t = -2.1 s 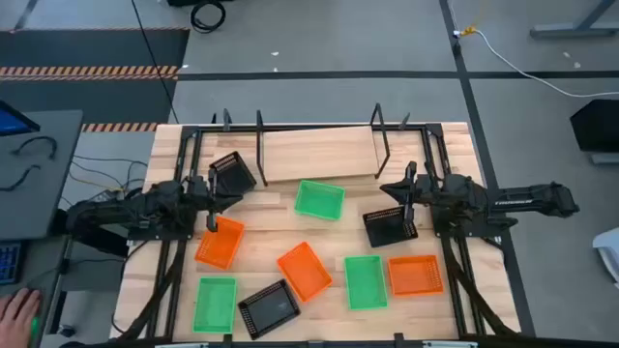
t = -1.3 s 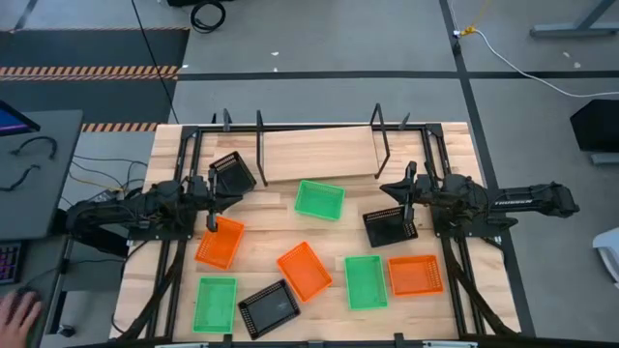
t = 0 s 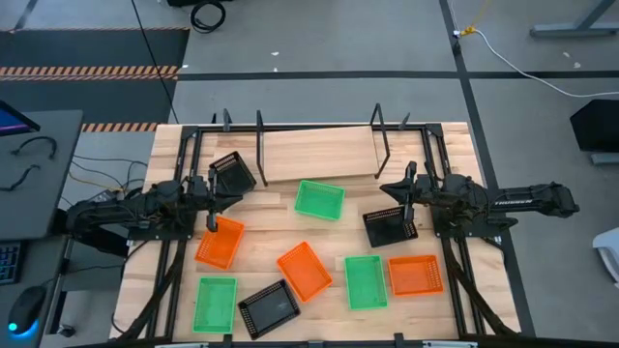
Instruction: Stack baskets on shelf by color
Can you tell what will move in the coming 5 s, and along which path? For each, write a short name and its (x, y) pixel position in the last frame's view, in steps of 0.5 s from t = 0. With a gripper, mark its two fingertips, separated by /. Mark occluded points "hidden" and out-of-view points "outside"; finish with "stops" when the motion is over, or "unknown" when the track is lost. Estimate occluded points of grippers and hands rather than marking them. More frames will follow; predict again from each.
robot's left gripper: (243, 196)/(243, 198) (243, 196)/(243, 197) (241, 194)/(241, 197) (250, 186)/(252, 198) (266, 182)/(270, 195) (271, 167)/(275, 174) (271, 162)/(274, 167) (283, 171)/(284, 177) (287, 166)/(290, 178) (288, 163)/(292, 177) (284, 160)/(287, 175)
robot's right gripper: (379, 186)/(379, 186) (379, 186)/(379, 186) (380, 183)/(380, 182) (380, 183)/(381, 181) (380, 183)/(381, 181) (381, 183)/(381, 180) (381, 182)/(381, 179) (380, 186)/(380, 183) (374, 191)/(374, 182) (351, 206)/(349, 196) (344, 212)/(338, 204)

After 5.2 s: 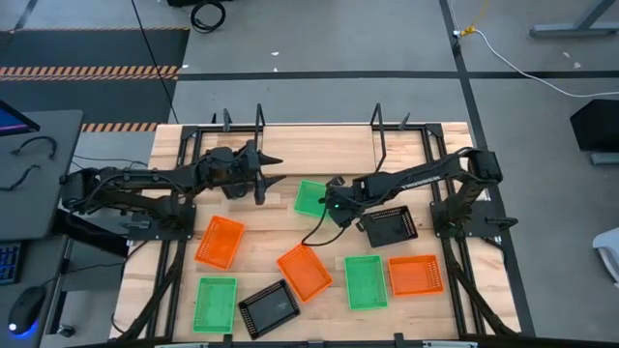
green plastic basket: (319, 200) (318, 197) (313, 186) (321, 162) (344, 136) (352, 140) (353, 143) (354, 146) stops
robot's left gripper: (283, 161)/(287, 176) (283, 163)/(286, 177) (283, 164)/(286, 177) (283, 164)/(286, 176) (283, 164)/(286, 176) (283, 164)/(286, 176) (283, 164)/(286, 177) (283, 165)/(286, 177) (282, 165)/(285, 177) (283, 167)/(285, 179) (285, 185)/(285, 198)
robot's right gripper: (343, 210)/(337, 203) (338, 208)/(336, 206) (329, 212)/(329, 212) (327, 179)/(326, 178) (351, 153)/(351, 152) (355, 162)/(355, 161) (354, 165)/(355, 162) (351, 166)/(352, 159) (350, 194)/(353, 188) (359, 216)/(366, 210) (358, 230)/(367, 224)

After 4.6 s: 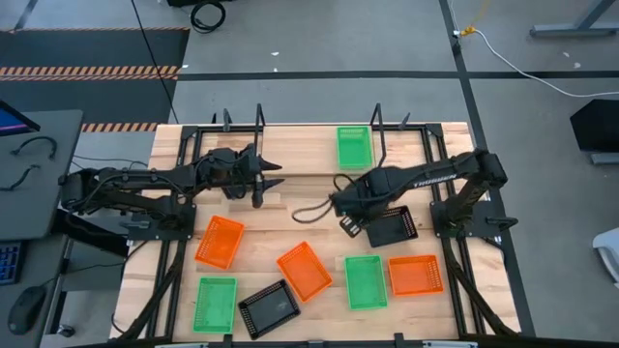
black plastic basket: (390, 226) (390, 226) (391, 226) (392, 216) (367, 209) (335, 202) (312, 178) (304, 150) (308, 148) (314, 147) (317, 148)
robot's left gripper: (283, 169)/(285, 180) (285, 189)/(284, 201) (284, 204)/(283, 216) (283, 204)/(282, 216) (284, 204)/(282, 216) (282, 205)/(281, 217) (279, 204)/(278, 215) (279, 202)/(278, 213) (279, 196)/(279, 208) (279, 189)/(279, 201) (279, 190)/(279, 201)
robot's right gripper: (363, 222)/(371, 216) (358, 231)/(367, 225) (365, 232)/(373, 226) (373, 230)/(373, 229) (356, 232)/(356, 231) (328, 223)/(328, 222) (320, 195)/(320, 194) (311, 170)/(311, 169) (310, 161)/(310, 161) (317, 166)/(317, 166) (316, 170)/(316, 167)

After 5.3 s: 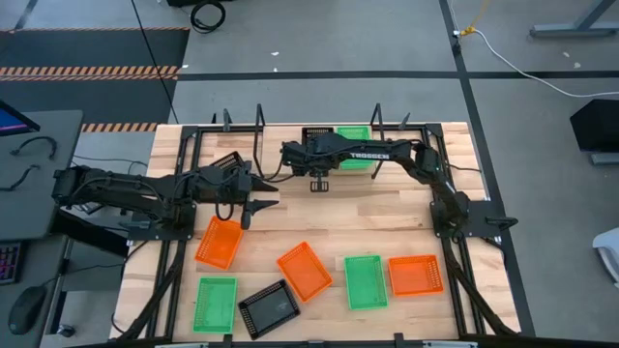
orange plastic basket: (220, 242) (220, 242) (220, 242) (220, 242) (220, 242) (220, 242) (221, 239) (222, 237) (241, 222) (271, 198) (285, 164)
robot's left gripper: (279, 190)/(279, 201) (262, 177)/(267, 186) (245, 185)/(252, 192) (232, 205)/(239, 213) (222, 237)/(225, 247) (206, 260)/(204, 271) (210, 257)/(208, 269) (220, 257)/(219, 263) (229, 258)/(229, 259) (261, 218)/(261, 219) (281, 183)/(281, 183)
robot's right gripper: (317, 167)/(318, 161) (321, 156)/(322, 148) (309, 162)/(310, 154) (322, 162)/(323, 155) (330, 168)/(330, 160) (331, 171)/(332, 163) (332, 173)/(333, 165) (332, 176)/(333, 168) (329, 177)/(330, 169) (334, 177)/(335, 169) (348, 177)/(350, 170)

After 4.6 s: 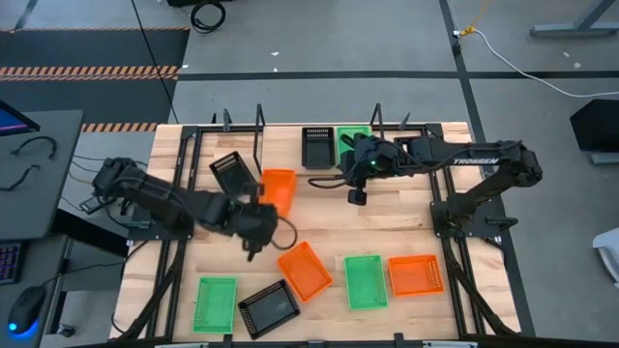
orange plastic basket: (277, 193) (287, 157) (279, 145) stops
robot's left gripper: (271, 213)/(271, 213) (283, 175)/(283, 176) (278, 161)/(278, 162) (281, 160)/(282, 161) (283, 161)/(283, 165) (284, 157)/(286, 166) (283, 162)/(285, 171) (284, 161)/(286, 169) stops
robot's right gripper: (336, 176)/(336, 168) (350, 178)/(351, 170) (350, 181)/(351, 173) stops

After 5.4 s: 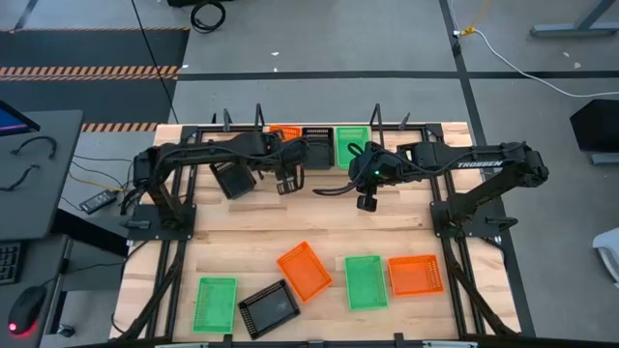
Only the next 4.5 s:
black plastic basket: (233, 175) (233, 175) (233, 175) (233, 175) (233, 175) (232, 176) (229, 171) (236, 141) (290, 131) (311, 131)
robot's left gripper: (287, 159)/(289, 167) (253, 193)/(256, 200) (235, 187)/(239, 194) (237, 192)/(241, 198) (235, 192)/(239, 198) (237, 196)/(239, 199) (232, 193)/(232, 194) (231, 163)/(231, 164) (282, 156)/(282, 157) (306, 152)/(306, 152)
robot's right gripper: (349, 184)/(350, 176) (349, 188)/(350, 180) (347, 196)/(348, 188) (347, 198)/(348, 190) (347, 198)/(348, 190) (347, 198)/(348, 190) (346, 194)/(347, 186) (345, 191)/(346, 183) (355, 181)/(356, 173) (361, 179)/(363, 170)

